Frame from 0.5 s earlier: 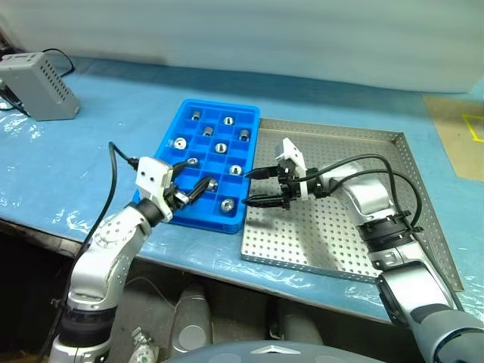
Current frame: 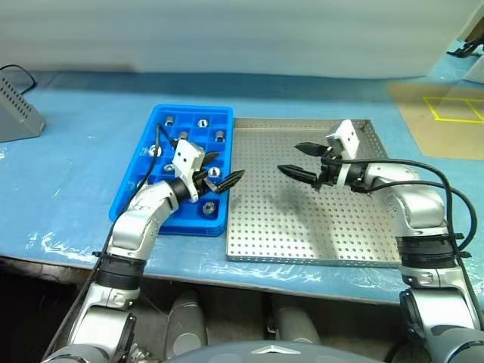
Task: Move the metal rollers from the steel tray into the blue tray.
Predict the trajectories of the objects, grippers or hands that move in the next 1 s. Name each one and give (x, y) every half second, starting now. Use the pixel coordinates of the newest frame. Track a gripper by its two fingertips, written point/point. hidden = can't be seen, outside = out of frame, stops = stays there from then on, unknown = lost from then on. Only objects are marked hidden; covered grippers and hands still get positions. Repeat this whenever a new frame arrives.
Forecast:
right gripper: (277, 166)/(294, 146) (284, 165)/(303, 146) (287, 165)/(306, 147)

